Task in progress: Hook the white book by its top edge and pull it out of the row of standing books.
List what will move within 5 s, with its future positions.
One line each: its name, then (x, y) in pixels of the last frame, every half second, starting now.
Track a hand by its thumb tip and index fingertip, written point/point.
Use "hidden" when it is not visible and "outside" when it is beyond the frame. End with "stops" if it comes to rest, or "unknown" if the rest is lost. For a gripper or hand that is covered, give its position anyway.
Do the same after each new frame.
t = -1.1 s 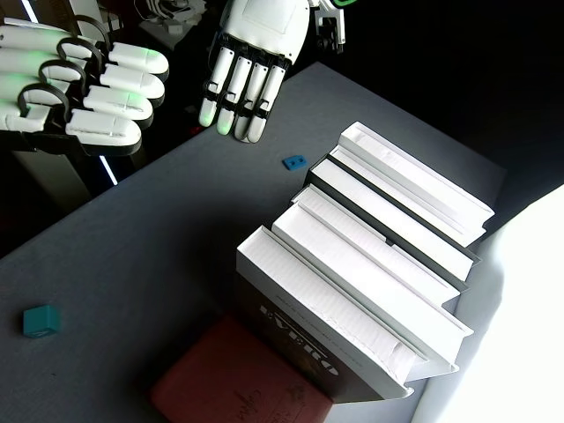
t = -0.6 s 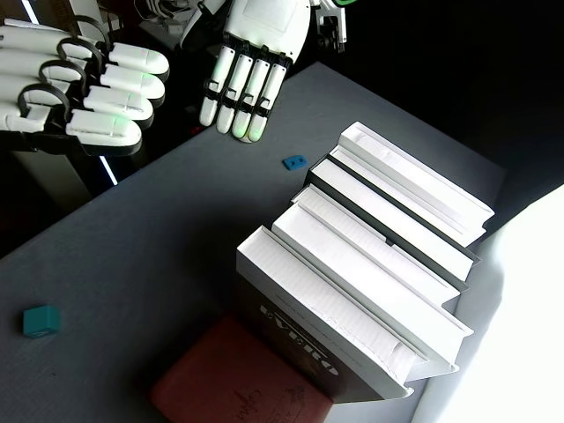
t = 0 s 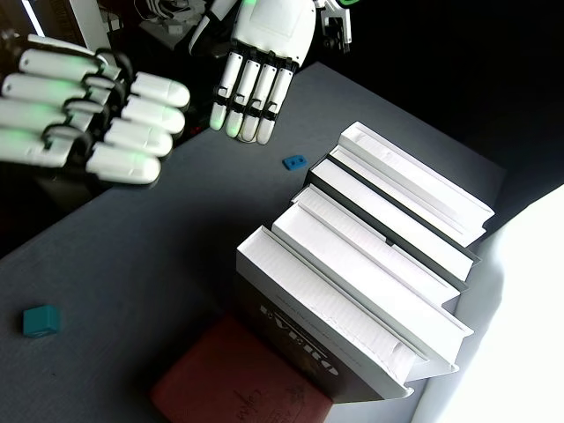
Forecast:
white hardcover book: (347, 305) (347, 305) (347, 305) (347, 305) (347, 305) (347, 305) (347, 305) (332, 290) (317, 276) (302, 261) (287, 247)
left robot hand: (106, 63)/(189, 95) (121, 67)/(207, 87) (147, 90)/(238, 102) (180, 111)/(275, 125) (208, 123)/(308, 139) (245, 162)/(333, 203) (241, 177)/(323, 225) (217, 163)/(295, 206) (193, 149)/(266, 188) (174, 138)/(240, 173) (160, 129)/(219, 161)
right robot hand: (190, 53)/(215, 129) (191, 54)/(216, 128) (194, 55)/(220, 130) (196, 57)/(223, 132) (199, 58)/(226, 133) (201, 60)/(228, 134) (203, 60)/(232, 135) stops

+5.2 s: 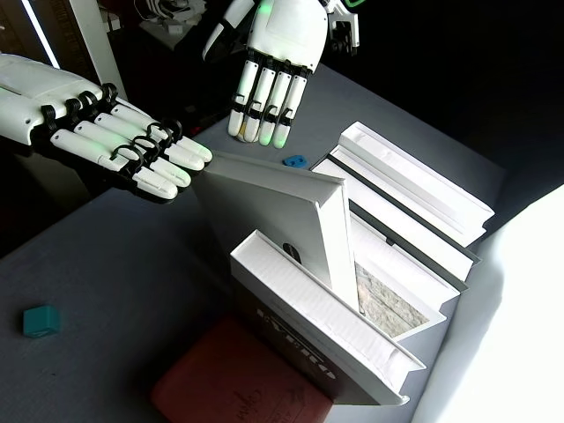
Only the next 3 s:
white hardcover book: (281, 241) (260, 243) (244, 249) (236, 253) stops
left robot hand: (155, 126)/(211, 157) (137, 152)/(180, 194) (130, 152)/(169, 194) (115, 140)/(159, 178) (105, 120)/(159, 165) (111, 81)/(175, 113) (124, 78)/(186, 113)

